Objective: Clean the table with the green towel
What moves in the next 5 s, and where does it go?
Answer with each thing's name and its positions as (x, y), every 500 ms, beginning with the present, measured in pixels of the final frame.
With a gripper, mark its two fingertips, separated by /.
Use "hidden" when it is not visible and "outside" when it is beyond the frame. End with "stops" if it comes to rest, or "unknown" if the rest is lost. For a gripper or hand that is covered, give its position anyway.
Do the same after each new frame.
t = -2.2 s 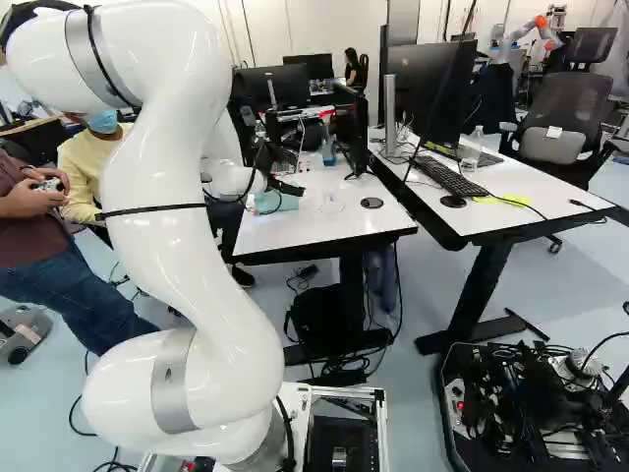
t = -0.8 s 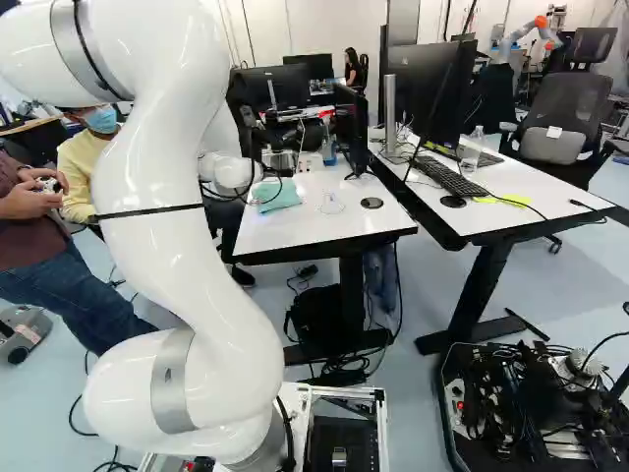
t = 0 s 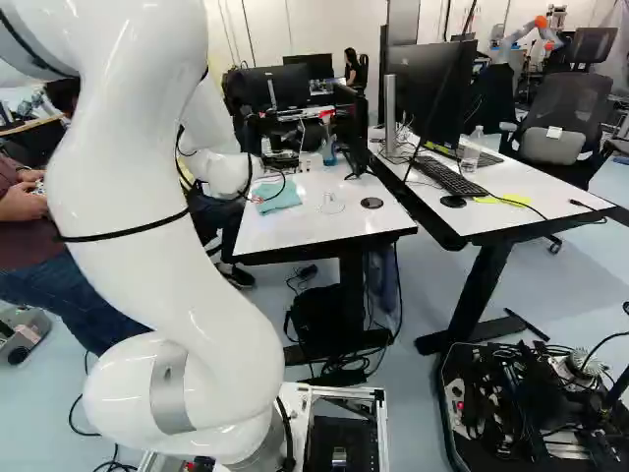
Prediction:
robot's right gripper: (264, 154)/(298, 160) (269, 163)/(304, 167) (271, 186)/(305, 189) (267, 207)/(300, 206) (267, 207)/(300, 206) (269, 205)/(302, 204) (274, 199)/(306, 199) (269, 196)/(302, 195) (264, 190)/(298, 189) (262, 184)/(297, 183) (263, 183)/(298, 183)

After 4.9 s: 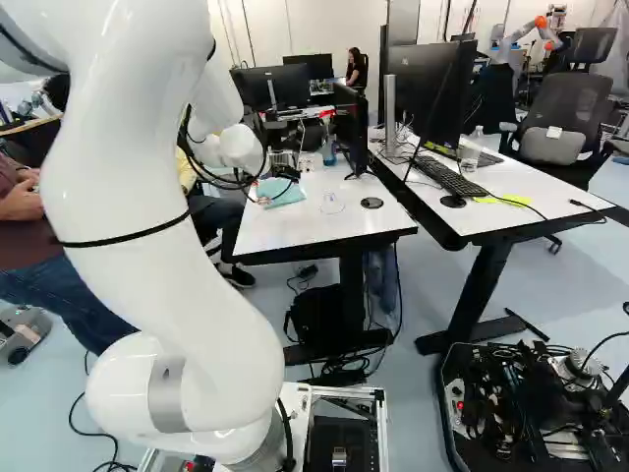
robot's right gripper: (262, 184)/(297, 183) (267, 180)/(300, 179) (275, 186)/(308, 185) (277, 194)/(309, 194) (277, 195)/(309, 195) (273, 197)/(306, 197) (270, 191)/(304, 191) (269, 186)/(303, 186) (275, 182)/(309, 182) (289, 183)/(323, 184) (298, 186)/(329, 187)

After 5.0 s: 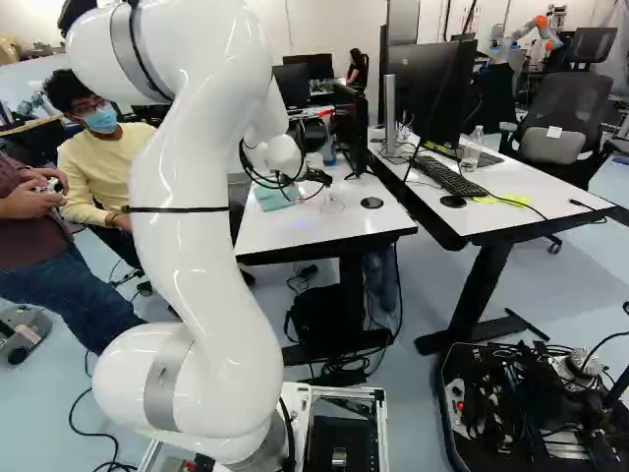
robot's right gripper: (298, 186)/(329, 187) (299, 184)/(330, 185) (292, 181)/(324, 182) (281, 174)/(316, 173) (267, 164)/(303, 159) (262, 165)/(298, 158) (271, 187)/(306, 184) (274, 197)/(309, 196) (276, 199)/(310, 197) (282, 202)/(314, 201) (283, 196)/(316, 195)

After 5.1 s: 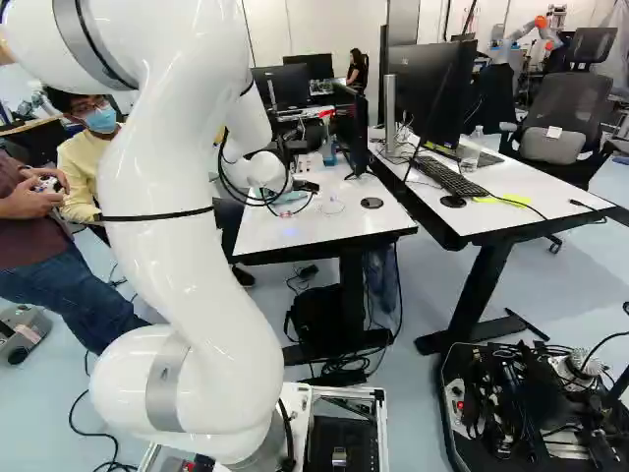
robot's right gripper: (283, 194)/(316, 193) (279, 190)/(313, 189) (264, 204)/(300, 205) (245, 212)/(282, 216) (220, 218)/(258, 227) (203, 224)/(240, 236) (194, 227)/(231, 237) (179, 228)/(219, 238) (177, 219)/(219, 229) (200, 198)/(241, 206) (227, 180)/(265, 183)

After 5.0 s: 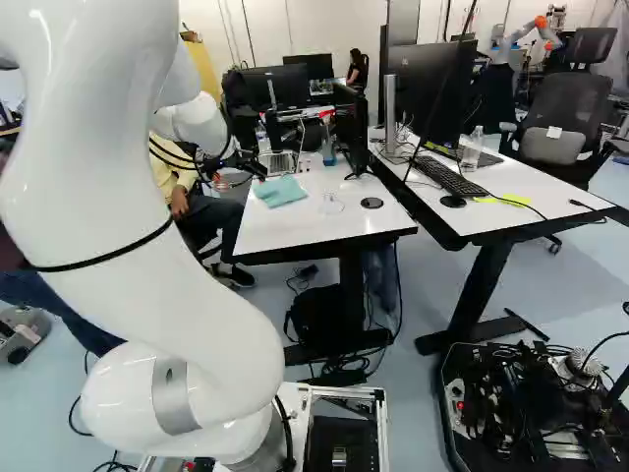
robot's right gripper: (227, 180)/(265, 183) (246, 172)/(282, 169) (262, 180)/(295, 172) (276, 188)/(306, 175) (289, 192)/(315, 173) (299, 193)/(319, 170) (294, 196)/(312, 171) (285, 195)/(303, 169) (284, 186)/(304, 161) (278, 179)/(304, 159) (264, 174)/(295, 159)

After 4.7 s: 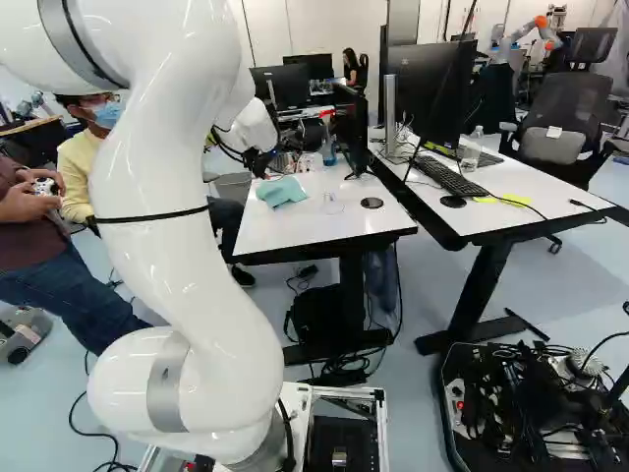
robot's right gripper: (273, 177)/(301, 159) (257, 174)/(290, 162) (240, 180)/(276, 176) (241, 179)/(277, 176) (245, 172)/(282, 169) (250, 171)/(287, 168) (250, 171)/(287, 169) (250, 171)/(287, 169) (249, 171)/(286, 169) (232, 160)/(272, 155) (235, 177)/(273, 176)

